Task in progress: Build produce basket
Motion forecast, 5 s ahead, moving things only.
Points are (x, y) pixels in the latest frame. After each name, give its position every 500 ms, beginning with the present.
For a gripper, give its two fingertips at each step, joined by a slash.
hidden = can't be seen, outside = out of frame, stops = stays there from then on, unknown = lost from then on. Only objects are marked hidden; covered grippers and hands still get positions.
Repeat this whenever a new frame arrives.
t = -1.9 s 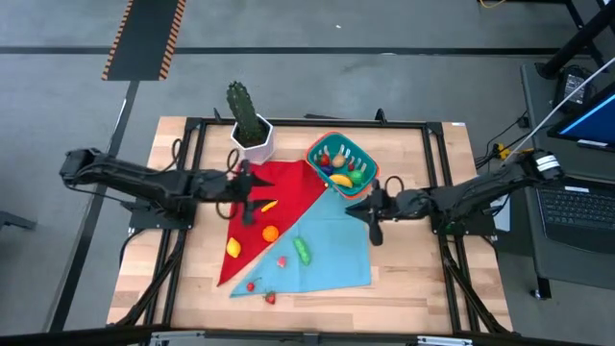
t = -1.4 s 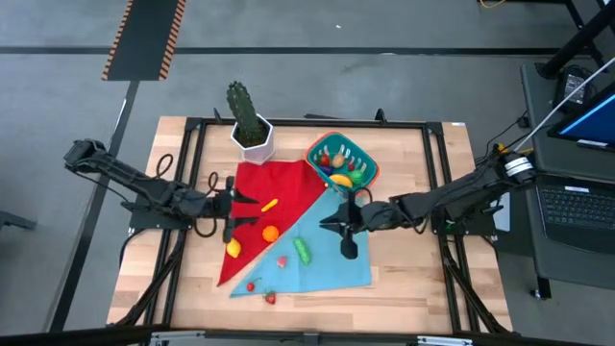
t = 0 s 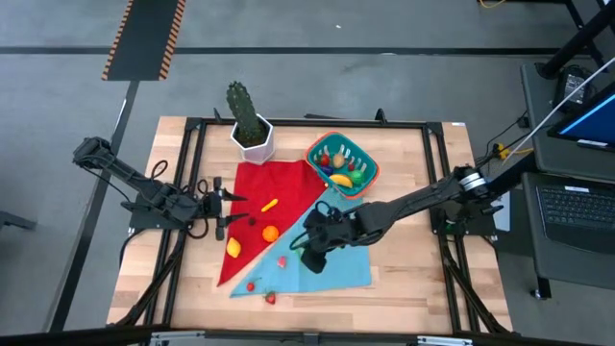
robot's right gripper: (305, 248)/(312, 235) (298, 256)/(307, 246) (301, 261)/(309, 254) (300, 258)/(306, 250) (297, 256)/(305, 247) (299, 257)/(307, 246) (298, 256)/(307, 246) (299, 256)/(306, 249) (301, 257)/(305, 251) (301, 247)/(306, 241) (302, 235)/(307, 229)

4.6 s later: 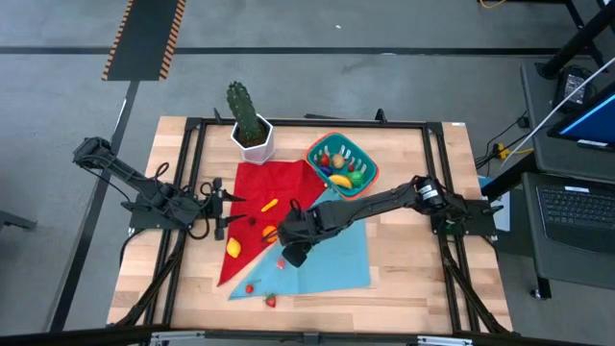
green cucumber: hidden hidden hidden (303, 231) (330, 211) (352, 193) (362, 175) (364, 160) (357, 163) (349, 169) (347, 168)
robot's left gripper: (247, 201)/(248, 215) (247, 204)/(247, 217) (247, 205)/(247, 218) (247, 205)/(247, 218) (247, 200)/(248, 213) (246, 195)/(249, 207) stops
robot's right gripper: (301, 242)/(306, 236) (302, 233)/(306, 227) (297, 246)/(302, 240) (301, 233)/(305, 227) (327, 216)/(329, 209) (353, 198)/(354, 192) (359, 177)/(363, 172) (361, 165)/(365, 160) (354, 165)/(357, 159) (350, 175)/(351, 168) (349, 173)/(350, 166)

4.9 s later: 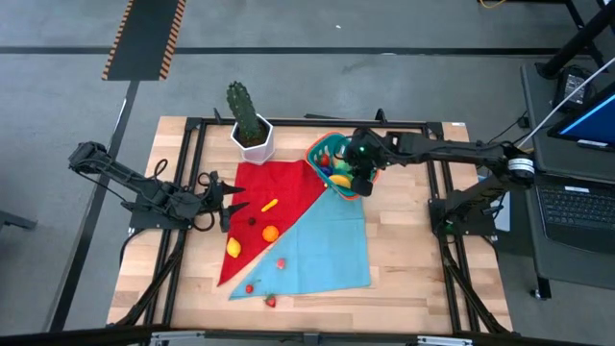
green cucumber: (347, 167) (347, 173) (346, 178) (350, 185) stops
robot's left gripper: (246, 190)/(250, 202) (246, 190)/(250, 202) (246, 190)/(250, 202) (246, 190)/(250, 202) (246, 190)/(250, 202) (247, 194)/(250, 207) (250, 191)/(253, 202) (254, 194)/(257, 205) (266, 199)/(269, 210) stops
robot's right gripper: (349, 173)/(350, 166) (347, 178)/(348, 171) (346, 186)/(346, 179) (347, 188)/(348, 178) (347, 178)/(349, 166) (349, 188)/(350, 175) (347, 191)/(348, 179) (345, 192)/(346, 179) (345, 187)/(345, 174) stops

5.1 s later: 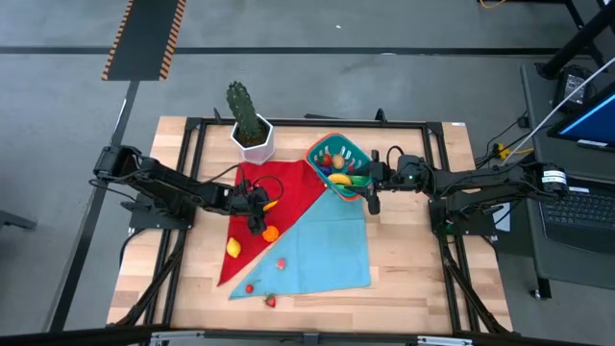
yellow baby corn: (269, 206) (271, 205) (271, 205) (272, 205) (272, 202) (268, 197) (261, 198) (261, 204) (268, 199) (276, 195) (282, 192)
robot's left gripper: (266, 204)/(268, 212) (265, 204)/(267, 210) (266, 206)/(267, 210) (266, 207)/(267, 209) (269, 207)/(269, 207) (264, 198)/(264, 198) (258, 201)/(258, 201) (259, 205)/(259, 205) (261, 196)/(261, 196) (269, 195)/(269, 195) (284, 194)/(284, 194)
robot's right gripper: (345, 187)/(345, 174) (345, 187)/(345, 174) (345, 187)/(345, 174) (345, 187)/(345, 174) (345, 187)/(346, 174) (345, 188)/(346, 175) (345, 188)/(346, 175) (344, 192)/(344, 179) (343, 191)/(344, 178) (328, 190)/(327, 177) (301, 197)/(300, 183)

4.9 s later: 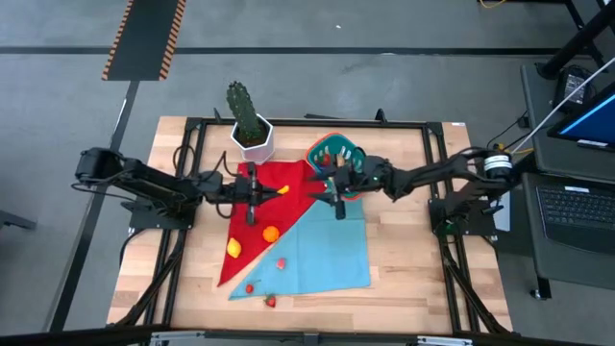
yellow baby corn: (282, 191) (284, 193) (285, 193) (285, 193) (285, 193) (287, 191) (291, 185) (296, 174) (304, 161) (324, 151) (337, 155)
robot's left gripper: (282, 193)/(282, 193) (285, 196)/(285, 196) (285, 195)/(285, 195) (285, 195)/(285, 195) (285, 195)/(285, 195) (285, 194)/(285, 197) (285, 192)/(285, 199) (278, 187)/(278, 198) (265, 188)/(265, 199) stops
robot's right gripper: (307, 195)/(306, 181) (289, 200)/(287, 185) (289, 202)/(286, 188) (286, 202)/(283, 188) (283, 201)/(281, 190) (282, 193)/(282, 191) (283, 190)/(283, 189) (290, 183)/(290, 182) (297, 163)/(297, 162) (321, 154)/(321, 153) (335, 158)/(335, 157)

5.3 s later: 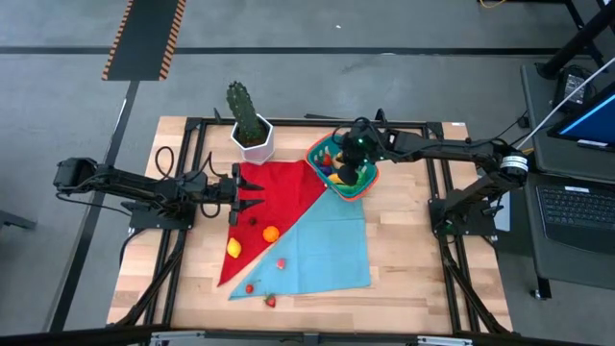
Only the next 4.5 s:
robot's left gripper: (266, 190)/(265, 200) (266, 190)/(265, 200) (266, 190)/(265, 200) (266, 190)/(265, 200) (266, 190)/(265, 201) (265, 191)/(264, 201) (258, 200)/(257, 209) (251, 214)/(251, 224) (255, 223)/(255, 233) (251, 218)/(252, 229)
robot's right gripper: (337, 159)/(338, 159) (339, 161)/(339, 160) (339, 164)/(340, 163) (339, 166)/(340, 162) (343, 166)/(346, 160) (333, 169)/(336, 161) (340, 185)/(341, 177) (339, 185)/(340, 177) (339, 193)/(339, 185) (339, 194)/(339, 186)

